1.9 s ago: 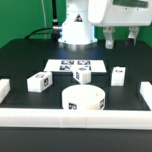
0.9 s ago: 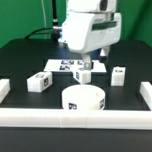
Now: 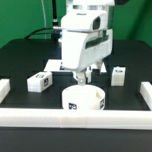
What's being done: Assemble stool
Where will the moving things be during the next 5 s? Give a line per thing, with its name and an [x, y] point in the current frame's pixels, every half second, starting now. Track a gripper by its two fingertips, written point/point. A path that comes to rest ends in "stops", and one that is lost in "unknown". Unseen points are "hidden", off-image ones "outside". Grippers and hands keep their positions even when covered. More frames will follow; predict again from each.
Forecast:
white round stool seat: [83, 99] [83, 99] [85, 99] [87, 98] [87, 99] [109, 102] [123, 103] [125, 105] [121, 104] stops
gripper: [84, 83]/[94, 76] [85, 95]/[95, 86] [82, 98]/[93, 89] [85, 95]/[90, 91] [85, 95]/[90, 91] [105, 98]/[109, 94] [120, 100]/[124, 95] [121, 101]/[124, 95] [118, 100]/[125, 89] [123, 76]/[133, 69] [121, 71]/[131, 64]

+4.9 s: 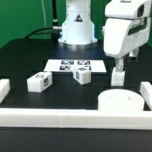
white stool leg: [118, 76] [118, 76] [118, 76] [118, 76] [118, 76] [118, 76] [118, 76] [118, 76] [118, 76] [118, 76] [120, 71]
gripper: [122, 70]/[131, 64] [116, 70]/[133, 65] [114, 69]/[138, 66] [107, 70]/[132, 70] [107, 71]/[131, 72] [103, 70]/[127, 71] [104, 68]/[127, 69] [107, 74]/[130, 74] [108, 77]/[131, 77] [111, 78]/[125, 79] [113, 78]/[124, 78]

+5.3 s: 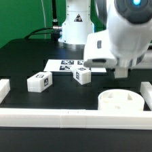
white stool leg: [121, 69] [127, 52] [130, 52] [137, 44] [140, 48] [142, 56] [141, 64] [133, 73] [133, 75] [133, 79] [136, 81]
gripper: [115, 70]/[127, 70] [120, 53]/[133, 53] [123, 54]/[137, 54] [130, 42]/[145, 41] [134, 45]/[150, 43] [141, 44]/outside [134, 59]/[150, 57] [123, 70]/[138, 68] [124, 69]/[140, 68] [125, 74]/[141, 72] [128, 76]/[144, 74]

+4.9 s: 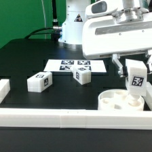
white stool leg: [136, 80] [138, 83] [136, 85] stops
gripper: [127, 75]/[144, 73] [129, 78]/[145, 77] [127, 80]/[143, 79] [128, 80]/[143, 79] [118, 82]/[149, 79] [116, 73]/[148, 70] [116, 72]/[148, 69] [117, 73]/[147, 69] [115, 70]/[144, 65] [118, 75]/[141, 67] [119, 76]/[134, 67]

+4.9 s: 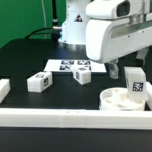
white round stool seat: [122, 103] [122, 103] [122, 103] [122, 103] [122, 103] [122, 103] [121, 103] [124, 103] [127, 103] [129, 104] [130, 104]
white stool leg: [136, 85] [136, 85] [136, 85] [136, 85] [136, 85] [135, 85] [135, 85] [137, 86] [140, 86] [143, 87] [145, 88]
gripper: [118, 76]/[136, 67] [126, 75]/[130, 66] [134, 78]/[132, 68] [140, 80]/[136, 70] [138, 78]/[137, 72] [135, 78]/[139, 73] [130, 77]/[141, 73] [129, 77]/[145, 75] [131, 77]/[148, 76] [137, 76]/outside [139, 76]/outside

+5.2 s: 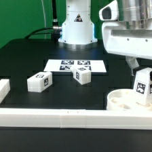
gripper: [140, 76]/outside [142, 76]/[151, 80] [138, 70]/outside [137, 67]/outside [135, 68]/outside [135, 70]/outside [142, 72]/outside [144, 73]/outside [151, 77]/[147, 67] outside/[139, 72] [151, 81]/[142, 75]

